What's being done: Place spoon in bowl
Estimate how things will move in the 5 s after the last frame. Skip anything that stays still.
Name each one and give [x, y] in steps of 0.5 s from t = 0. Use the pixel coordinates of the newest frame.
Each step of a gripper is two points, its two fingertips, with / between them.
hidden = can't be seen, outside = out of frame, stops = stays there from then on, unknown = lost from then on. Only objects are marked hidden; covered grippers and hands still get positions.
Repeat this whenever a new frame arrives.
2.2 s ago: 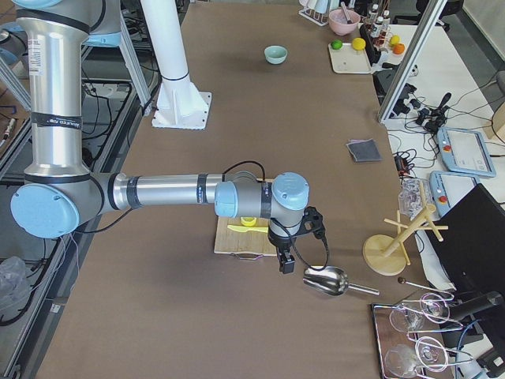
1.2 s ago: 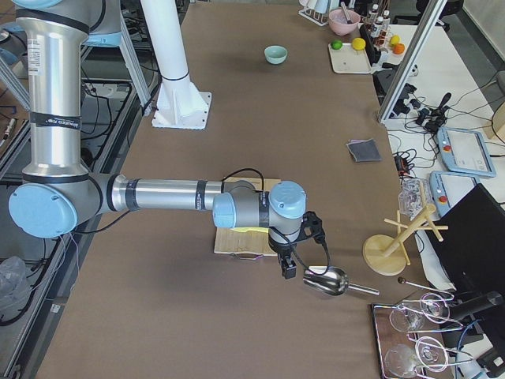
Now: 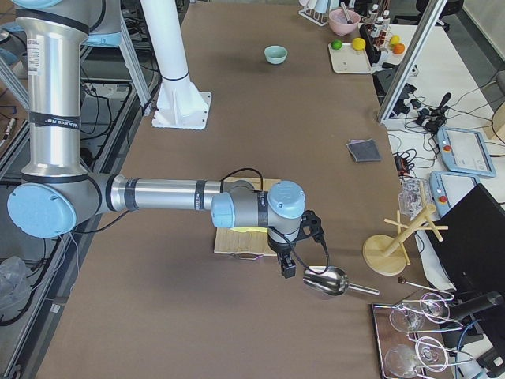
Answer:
pale green bowl: [275, 54] [275, 54] [275, 54] [275, 54] [275, 54] [275, 54] [275, 54] [276, 55] [279, 59] [281, 62] [270, 82]
right gripper: [289, 278]/[286, 273] [288, 278]/[285, 273] [287, 277]/[283, 272] [287, 276]/[284, 271] [287, 274]/[284, 270] [288, 273]/[285, 268] [287, 274]/[284, 269] [287, 272]/[284, 267] [290, 263]/[287, 258] [292, 254]/[290, 249] [288, 223]/[286, 218]
left gripper: outside outside outside outside outside [277, 30]/[277, 28] [276, 41]/[276, 38] [276, 50]/[276, 47] [279, 54]/[279, 51] [282, 57]/[282, 54] [270, 76]/[270, 73]

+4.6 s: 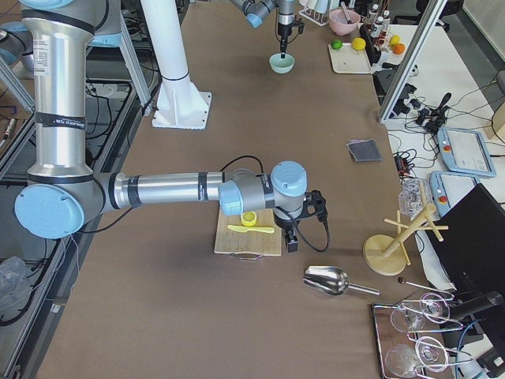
pale green bowl: [282, 63] [266, 87] [262, 104] [261, 111] stops
white spoon: hidden [252, 195] [252, 195] [252, 195] [252, 195] [252, 195] [253, 196] [260, 182] [266, 166] [267, 143] [268, 119]
right gripper: [293, 252]/[290, 247] [286, 215]/[285, 210] [278, 204]/[277, 199] [272, 201]/[271, 195] [268, 204]/[267, 196] [264, 206]/[264, 197] [265, 202]/[265, 198] [271, 187]/[271, 182] [277, 170]/[277, 166] [277, 146]/[277, 142] [276, 122]/[276, 118]
left gripper: [282, 58]/[282, 55] [266, 81]/[266, 79] [262, 97]/[262, 95] [262, 102]/[262, 100] [262, 99]/[262, 96] [263, 96]/[263, 92] [264, 94]/[264, 90] [268, 83]/[268, 79] [271, 71]/[271, 67] [274, 60]/[274, 57] [277, 50]/[277, 46]

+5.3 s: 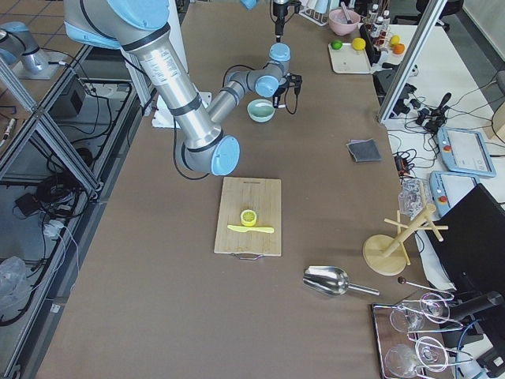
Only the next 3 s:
right gripper: [276, 108]/[276, 104] [284, 132]/[283, 128] [291, 156]/[290, 152] [298, 180]/[297, 176] [293, 205]/[292, 200] [288, 229]/[286, 224] [282, 252]/[280, 247]
left gripper: [279, 43]/[279, 40] [278, 35]/[278, 32] [278, 27]/[278, 24] [278, 19]/[278, 17] outside outside outside

